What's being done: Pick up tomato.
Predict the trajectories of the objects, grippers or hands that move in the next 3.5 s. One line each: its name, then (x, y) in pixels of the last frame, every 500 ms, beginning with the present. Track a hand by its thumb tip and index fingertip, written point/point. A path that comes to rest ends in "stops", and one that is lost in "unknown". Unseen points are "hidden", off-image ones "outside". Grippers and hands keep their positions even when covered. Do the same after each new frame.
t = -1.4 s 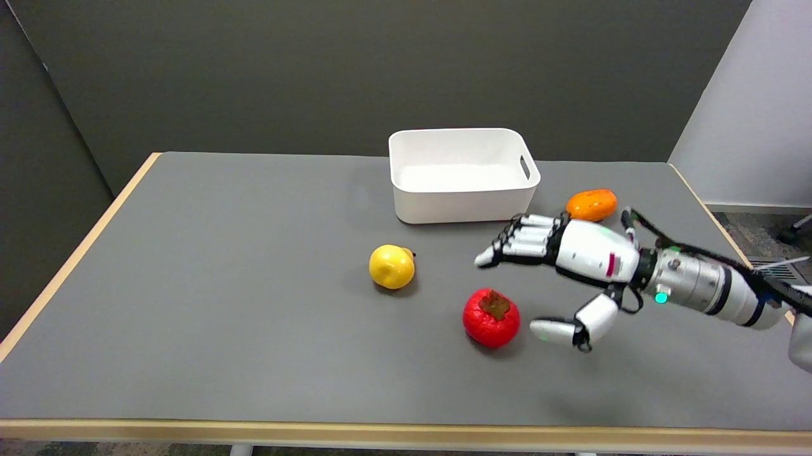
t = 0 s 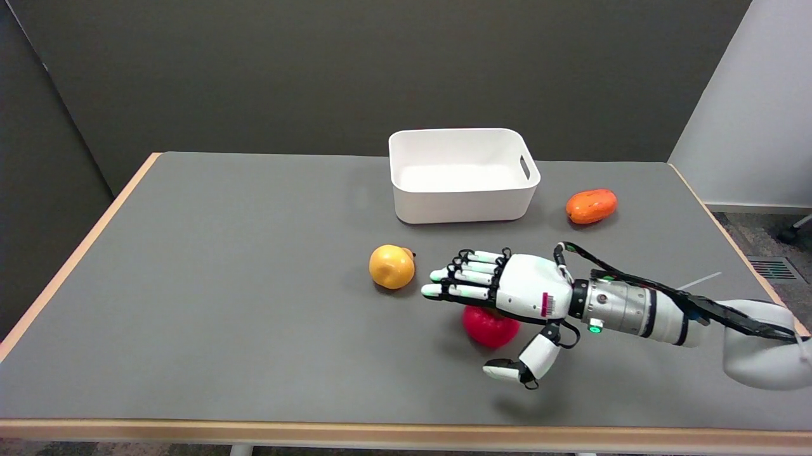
white five-fingered robot hand: (485, 369)/(424, 291) (474, 346)/(420, 276) (480, 339)/(428, 275) (486, 347)/(433, 282) (484, 355)/(433, 293) (484, 357)/(440, 302) (486, 358)/(455, 306) (489, 358)/(469, 311)

